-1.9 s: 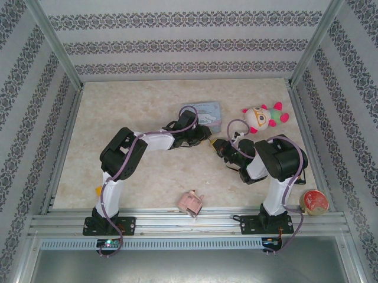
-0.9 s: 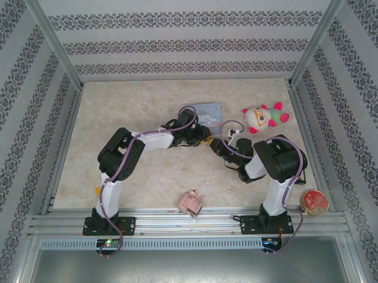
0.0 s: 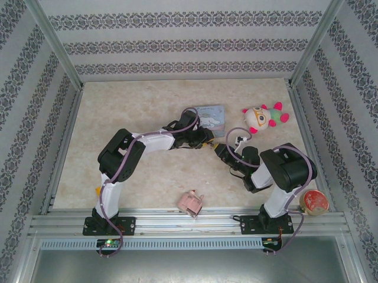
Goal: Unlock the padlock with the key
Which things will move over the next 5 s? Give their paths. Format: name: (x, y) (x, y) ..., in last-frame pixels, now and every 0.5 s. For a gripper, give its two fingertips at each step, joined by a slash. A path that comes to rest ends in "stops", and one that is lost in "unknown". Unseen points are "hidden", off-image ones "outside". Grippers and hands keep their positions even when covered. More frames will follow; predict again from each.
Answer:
light blue cartoon tin box: (206, 121) (206, 121) (205, 121) (204, 120) (203, 119) (201, 117) (199, 116) (199, 116) (200, 117) (202, 121) (204, 124)
small padlock: (210, 142) (210, 142) (209, 141) (208, 140) (206, 138) (203, 135) (202, 134) (201, 133) (202, 135) (203, 140) (204, 144)
small key: (214, 145) (212, 146) (211, 144) (210, 142) (209, 139) (206, 137) (204, 136) (204, 135) (205, 137) (206, 143) (208, 149)
robot's left gripper: (209, 142)/(213, 139) (209, 142)/(213, 139) (208, 141)/(212, 138) (206, 144)/(214, 138) (199, 143)/(206, 137) (195, 134)/(200, 129) (195, 135)/(200, 129) (198, 131)/(200, 128) (199, 131)/(201, 129) (198, 138)/(199, 137) (201, 140)/(201, 140)
robot's right gripper: (215, 145)/(217, 148) (213, 147)/(214, 148) (211, 144)/(211, 144) (210, 141)/(210, 141) (210, 139)/(210, 139) (207, 138)/(207, 138) (205, 137)/(205, 138) (204, 137)/(205, 137) (205, 137)/(205, 137) (205, 144)/(206, 144) (211, 151)/(213, 154)

